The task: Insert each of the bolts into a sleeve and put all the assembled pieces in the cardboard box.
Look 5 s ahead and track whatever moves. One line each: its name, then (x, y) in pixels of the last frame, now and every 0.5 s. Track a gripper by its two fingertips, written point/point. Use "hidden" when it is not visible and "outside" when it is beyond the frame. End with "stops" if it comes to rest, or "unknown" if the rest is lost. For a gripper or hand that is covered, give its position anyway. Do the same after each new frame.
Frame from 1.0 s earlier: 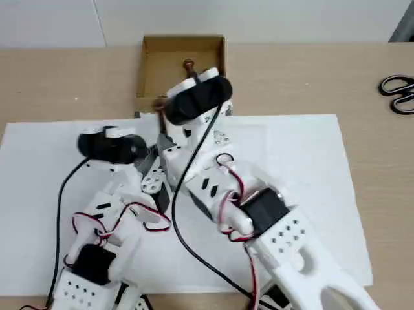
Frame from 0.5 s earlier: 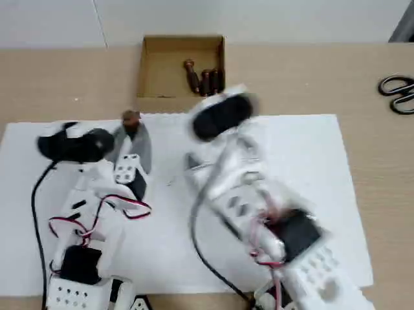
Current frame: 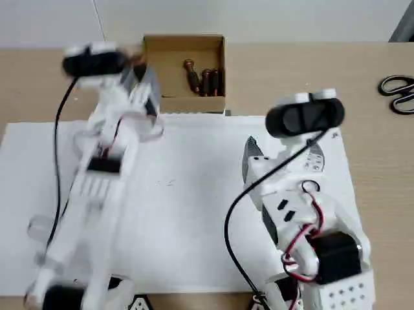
copper bolt with dark sleeve: (138, 66) (160, 64) (167, 63) stops
left gripper: (132, 67)/(148, 67) (161, 64)/(194, 63) (129, 64)/(163, 58) (82, 85)/(105, 76) (131, 189)/(138, 190) (135, 191)/(142, 192) stops
right gripper: (251, 136)/(311, 138) (255, 155)/(317, 157) (248, 174)/(306, 172) (237, 194)/(289, 185) (239, 210)/(289, 201) (233, 208)/(270, 199) (221, 203)/(244, 189) (219, 201)/(239, 187) stops

